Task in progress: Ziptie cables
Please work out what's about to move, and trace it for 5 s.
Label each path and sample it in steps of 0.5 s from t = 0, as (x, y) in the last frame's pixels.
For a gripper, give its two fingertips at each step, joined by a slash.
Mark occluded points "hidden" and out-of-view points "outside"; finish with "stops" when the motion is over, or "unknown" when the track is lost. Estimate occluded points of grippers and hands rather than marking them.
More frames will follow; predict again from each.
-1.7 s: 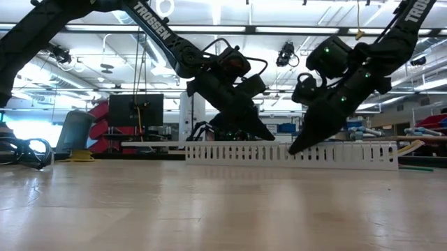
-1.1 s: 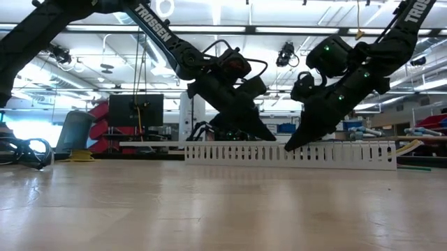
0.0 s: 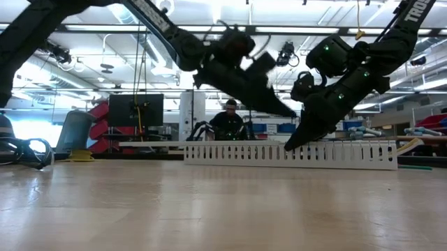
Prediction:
white slotted cable duct: (290, 154) (290, 154) (289, 154) (288, 153) (293, 151) (299, 154) (298, 155) (298, 155) (299, 155) (301, 155) (303, 155)
yellow, white and green cable bundle: (330, 157) (330, 157) (330, 157) (328, 156) (333, 152) (340, 157) (339, 158) (339, 158) (340, 158) (342, 158) (344, 158)
robot's left gripper: (296, 118)/(296, 118) (269, 138)/(269, 138) (278, 138)/(278, 138) (286, 141)/(286, 141) (293, 124)/(293, 124) (290, 126)/(290, 126) (276, 139)/(276, 139) (275, 140)/(275, 140) (282, 144)/(282, 144) (287, 141)/(287, 141) (295, 141)/(295, 141)
robot's right gripper: (286, 149)/(288, 150) (287, 150)/(289, 151) (286, 149)/(288, 151) (285, 148)/(287, 150) (288, 139)/(289, 140) (295, 143)/(295, 144) (306, 153)/(306, 152) (309, 155)/(308, 154) (304, 151)/(304, 151) stops

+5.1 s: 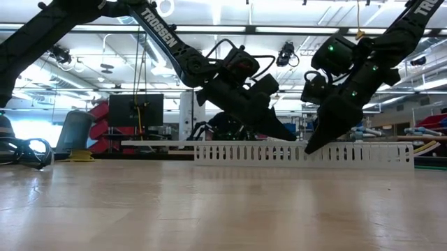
white slotted cable duct: (303, 155) (302, 155) (301, 155) (301, 155) (300, 155) (299, 155) (298, 155) (297, 154) (297, 154) (294, 153) (290, 154)
yellow, white and green cable bundle: (344, 158) (343, 158) (342, 158) (342, 158) (342, 158) (341, 158) (339, 157) (338, 156) (337, 156) (335, 155) (331, 156)
robot's left gripper: (295, 141)/(295, 141) (293, 137)/(293, 137) (285, 140)/(285, 140) (291, 140)/(291, 140) (296, 140)/(296, 140) (295, 141)/(295, 141) (296, 140)/(296, 140) (304, 127)/(304, 127) (275, 136)/(275, 136) (298, 138)/(298, 138) (301, 129)/(301, 129)
robot's right gripper: (306, 151)/(304, 153) (313, 158)/(311, 156) (306, 152)/(304, 152) (305, 151)/(303, 151) (304, 148)/(301, 150) (310, 154)/(307, 154) (313, 156)/(310, 156) (310, 154)/(307, 154) (309, 154)/(307, 154) (308, 154)/(306, 154) (302, 148)/(300, 149)

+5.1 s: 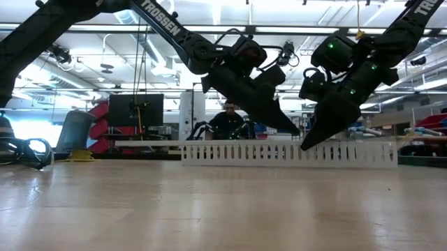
white slotted cable duct: (289, 154) (289, 155) (291, 155) (291, 155) (290, 155) (288, 155) (285, 154) (280, 152) (275, 150) (274, 153) (274, 154)
yellow, white and green cable bundle: (330, 156) (330, 158) (331, 158) (332, 158) (330, 158) (329, 158) (325, 157) (320, 154) (315, 151) (313, 156) (313, 157)
robot's left gripper: (299, 131)/(299, 131) (290, 127)/(290, 127) (283, 140)/(283, 140) (297, 141)/(297, 141) (296, 143)/(296, 143) (291, 146)/(291, 146) (288, 148)/(288, 148) (307, 141)/(307, 141) (308, 117)/(308, 117) (291, 137)/(291, 137) (294, 142)/(294, 142)
robot's right gripper: (302, 148)/(300, 149) (312, 156)/(309, 155) (312, 157)/(309, 155) (311, 155)/(309, 155) (312, 156)/(309, 156) (321, 162)/(319, 161) (318, 160)/(315, 160) (312, 156)/(310, 157) (306, 151)/(305, 153) stops

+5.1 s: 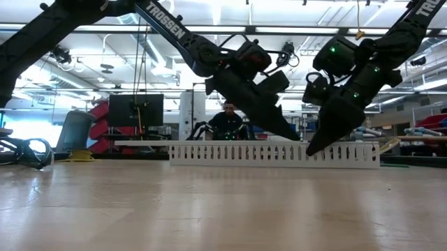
white slotted cable duct: (274, 154) (268, 153) (268, 153) (268, 154) (270, 154) (272, 154) (252, 154) (259, 154) (259, 154) (258, 154) (255, 154)
white duct cover strip: (218, 143) (210, 142) (211, 143) (211, 143) (215, 143) (219, 143) (204, 143) (205, 143) (208, 143) (206, 143) (211, 143)
yellow, white and green cable bundle: (313, 157) (307, 155) (307, 156) (307, 157) (309, 157) (312, 157) (291, 157) (298, 157) (298, 157) (297, 157) (294, 156)
robot's left gripper: (299, 141)/(299, 141) (306, 115)/(306, 115) (273, 133)/(273, 133) (254, 124)/(254, 124) (249, 139)/(249, 139) (257, 142)/(257, 142) (259, 144)/(259, 144) (259, 144)/(259, 144) (258, 146)/(258, 146) (257, 146)/(257, 146) (260, 144)/(260, 144)
robot's right gripper: (308, 154)/(307, 154) (302, 149)/(301, 150) (302, 148)/(301, 150) (301, 147)/(300, 149) (303, 148)/(302, 151) (304, 150)/(303, 151) (284, 151)/(284, 152) (296, 146)/(292, 149) (303, 150)/(299, 152) (317, 161)/(312, 161) (299, 156)/(297, 156)

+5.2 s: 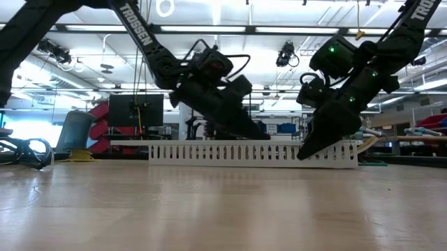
white slotted cable duct: (253, 153) (254, 154) (251, 154) (247, 154) (243, 153) (241, 153) stops
yellow, white and green cable bundle: (292, 156) (293, 157) (290, 157) (286, 156) (282, 156) (280, 156) stops
robot's left gripper: (268, 145)/(268, 145) (284, 143)/(284, 143) (282, 144)/(282, 144) (281, 145)/(281, 145) (284, 141)/(284, 141) (287, 127)/(287, 127) (277, 115)/(277, 115) (253, 126)/(253, 126) (252, 136)/(252, 136) (258, 142)/(258, 142) (266, 139)/(266, 139)
robot's right gripper: (297, 154)/(295, 154) (297, 154)/(294, 154) (319, 153)/(315, 153) (324, 159)/(320, 160) (309, 154)/(306, 154) (310, 152)/(306, 154) (313, 140)/(311, 141) (331, 114)/(330, 123) (316, 145)/(313, 145) (308, 153)/(306, 152) (296, 148)/(295, 148)

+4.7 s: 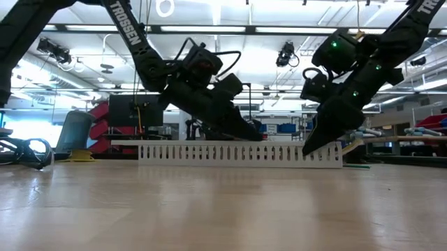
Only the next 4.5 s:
white slotted cable duct: (240, 154) (238, 154) (236, 154) (235, 154) (237, 154) (237, 154) (237, 154) (237, 154) (233, 154) (229, 154)
yellow, white and green cable bundle: (279, 157) (277, 157) (275, 157) (275, 157) (277, 157) (277, 157) (277, 157) (277, 157) (273, 157) (269, 157)
robot's left gripper: (262, 142)/(262, 142) (266, 140)/(266, 140) (264, 142)/(264, 142) (265, 140)/(265, 140) (266, 137)/(266, 137) (265, 126)/(265, 126) (267, 125)/(267, 125) (265, 127)/(265, 127) (261, 134)/(261, 134) (264, 138)/(264, 138)
robot's right gripper: (306, 155)/(305, 155) (297, 148)/(295, 149) (316, 156)/(310, 157) (321, 142)/(317, 143) (338, 141)/(336, 146) (362, 125)/(362, 138) (347, 122)/(344, 129) (337, 134)/(336, 136) (323, 153)/(322, 149) (315, 154)/(314, 152)

